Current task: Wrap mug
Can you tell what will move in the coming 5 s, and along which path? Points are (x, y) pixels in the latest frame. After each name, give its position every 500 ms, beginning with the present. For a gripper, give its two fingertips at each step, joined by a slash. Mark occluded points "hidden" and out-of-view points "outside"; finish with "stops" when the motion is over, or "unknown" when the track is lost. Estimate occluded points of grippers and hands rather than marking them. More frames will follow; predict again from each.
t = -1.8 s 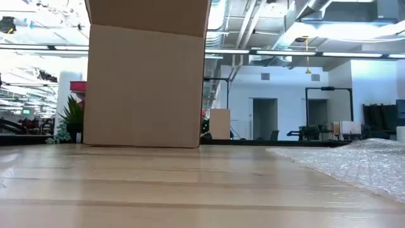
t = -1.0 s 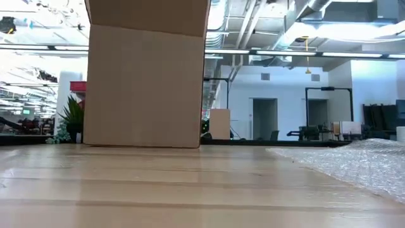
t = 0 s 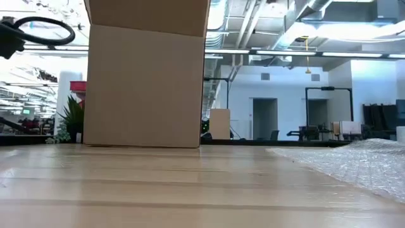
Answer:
pink and white mug: hidden hidden (89, 3) (139, 4) (185, 2) (223, 48) (260, 89) (286, 104) (305, 115) (306, 115) (308, 113)
clear bubble wrap sheet: (356, 163) (333, 170) (311, 176) (311, 176) (300, 174) (303, 172) stops
left gripper: outside outside outside outside outside outside (276, 75)/(265, 73) (297, 80)/(285, 77) (300, 52)/(261, 52) outside outside
right gripper: outside outside (242, 115)/(252, 116) (383, 130)/(394, 130) (292, 161)/(309, 158) outside outside outside outside (377, 72)/(384, 71) (372, 103)/(379, 103)

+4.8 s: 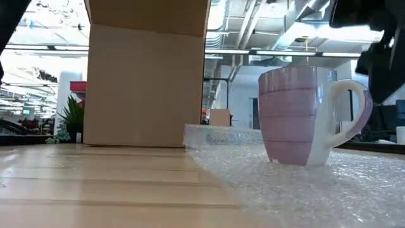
pink and white mug: (306, 115) (310, 108) (314, 102) (316, 98) (317, 116) (320, 115) (325, 115) stops
clear bubble wrap sheet: (304, 172) (302, 172) (301, 172) (301, 172) (296, 173) (292, 174) (294, 174) (294, 174) (294, 174) (287, 152) (277, 125)
right gripper: (375, 103)/(381, 103) (367, 104)/(376, 103) (360, 105)/(371, 102) (358, 106)/(370, 103) (362, 125)/(373, 123) (368, 126)/(380, 124) (381, 92)/(390, 91) outside outside outside outside

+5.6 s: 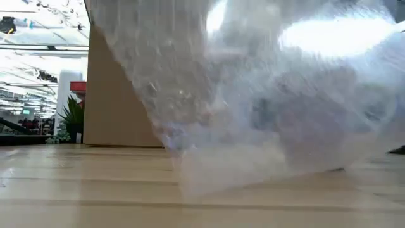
pink and white mug: (325, 115) (325, 115) (325, 115) (325, 115) (325, 115) (325, 115) (325, 115) (316, 112) hidden hidden hidden
clear bubble wrap sheet: (266, 92) (284, 102) (295, 120) (305, 139) (310, 151) (310, 151) (310, 151) (247, 134) (247, 139) (288, 159) (316, 170)
right gripper: outside outside outside outside outside (386, 74)/(397, 73) (376, 80)/(390, 79) (370, 109)/(383, 107) outside outside outside

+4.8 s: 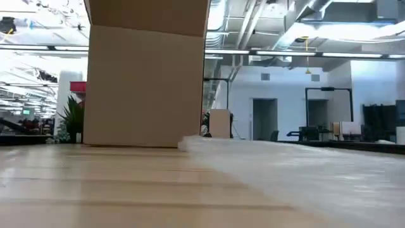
pink and white mug: hidden (353, 79) (357, 111) (331, 99) (330, 105) (328, 112) stops
clear bubble wrap sheet: (313, 171) (320, 168) (319, 174) (310, 168) (311, 169) (311, 170) (311, 170) (311, 170) (311, 169) (314, 99) (310, 95)

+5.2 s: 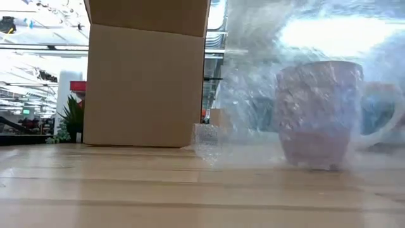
pink and white mug: (328, 115) (303, 115) (291, 116) (291, 116) (291, 116) (287, 117) stops
clear bubble wrap sheet: (309, 94) (299, 94) (299, 101) (302, 107) (308, 110) (311, 113) stops
left gripper: outside (205, 29)/(201, 28) (217, 55)/(212, 54) (244, 73)/(238, 72) (266, 78)/(260, 77) (282, 98)/(276, 96) (295, 94)/(285, 92) (312, 57)/(298, 55) (310, 41)/(289, 34) (302, 48)/(277, 38) (299, 59)/(275, 50)

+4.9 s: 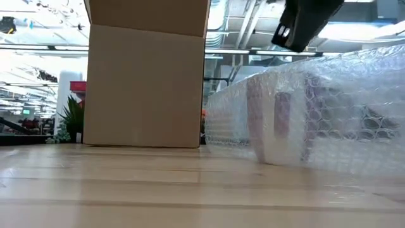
pink and white mug: (285, 117) (286, 117) (287, 117) (283, 117) (289, 117) (294, 117) (300, 117) (303, 117) stops
clear bubble wrap sheet: (312, 114) (312, 117) (321, 110) (326, 108) (329, 108) (332, 108) (335, 108) stops
left gripper: (299, 52)/(273, 42) (302, 87)/(280, 79) (299, 92)/(282, 86) (287, 99)/(276, 96) (291, 103)/(280, 100) (295, 107)/(285, 104) (299, 111)/(289, 109) (301, 109)/(291, 107) (303, 102)/(294, 100) (304, 71)/(299, 70) (309, 112)/(301, 110)

